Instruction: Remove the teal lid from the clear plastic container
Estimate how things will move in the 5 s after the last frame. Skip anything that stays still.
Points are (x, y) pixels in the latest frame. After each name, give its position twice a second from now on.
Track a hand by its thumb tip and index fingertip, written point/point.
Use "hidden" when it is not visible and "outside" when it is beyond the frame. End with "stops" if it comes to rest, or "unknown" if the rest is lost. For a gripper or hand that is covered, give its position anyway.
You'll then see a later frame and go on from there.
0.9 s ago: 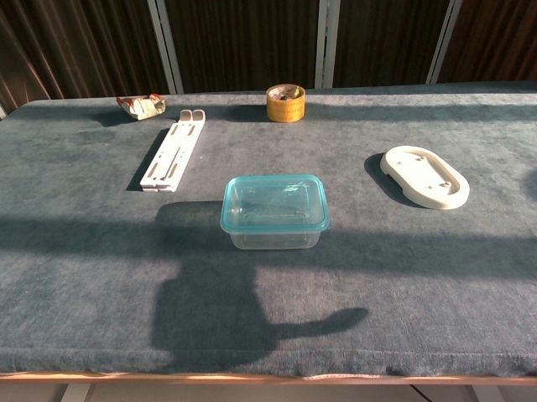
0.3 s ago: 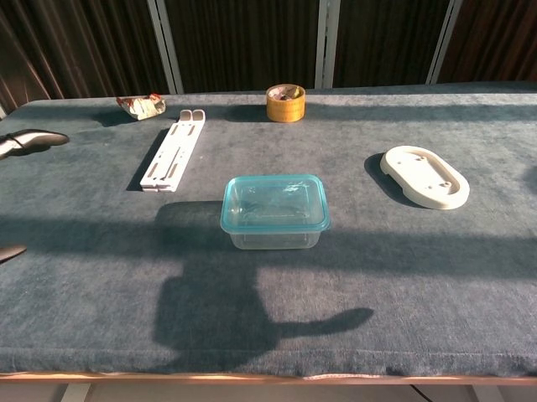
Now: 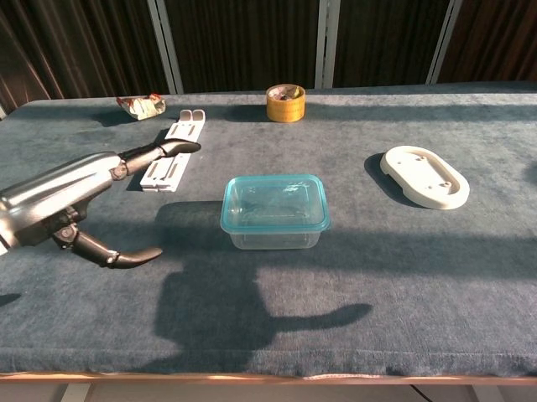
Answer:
teal plastic lid: (275, 203) (275, 203) (275, 203) (280, 204) (295, 217) (311, 232) (317, 238) (315, 238) (314, 237) (314, 236) (310, 233)
clear plastic container: (275, 215) (275, 215) (275, 215) (280, 217) (295, 229) (310, 245) (315, 250) (314, 250) stops
left robot hand: (161, 250)/(201, 147) (232, 252)/(268, 167) (260, 240)/(287, 162) (268, 242)/(289, 165) (283, 256)/(304, 175) (297, 274)/(321, 187) (302, 280)/(328, 191) (300, 280)/(327, 192) (300, 280)/(326, 192) (299, 281)/(324, 193) (294, 281)/(319, 193)
right robot hand: outside outside outside outside outside (453, 250)/(411, 194) (386, 265)/(357, 228) (375, 284)/(348, 250) (372, 276)/(354, 253) (370, 266)/(354, 244) (365, 249)/(352, 226)

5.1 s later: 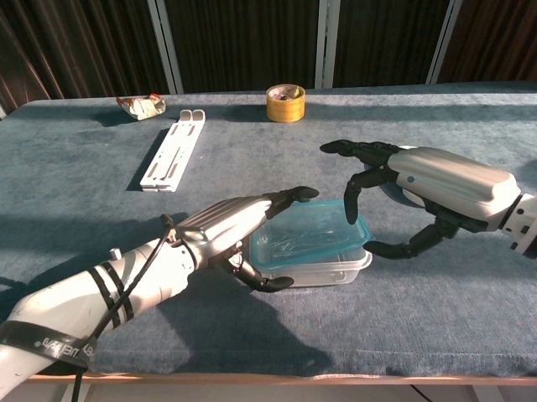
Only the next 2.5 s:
teal plastic lid: (309, 233) (317, 229) (331, 216) (352, 168) (411, 156) (441, 186)
clear plastic container: (310, 249) (317, 263) (333, 255) (338, 258) (336, 262) (335, 263)
left robot hand: (293, 281)/(318, 193) (298, 293)/(330, 201) (298, 267)/(331, 178) (281, 245)/(315, 153) (198, 231)/(230, 139) (113, 235)/(143, 141)
right robot hand: (364, 245)/(352, 223) (357, 236)/(344, 220) (348, 229)/(347, 219) (364, 163)/(367, 157) (419, 153)/(421, 149) (451, 203)/(420, 155)

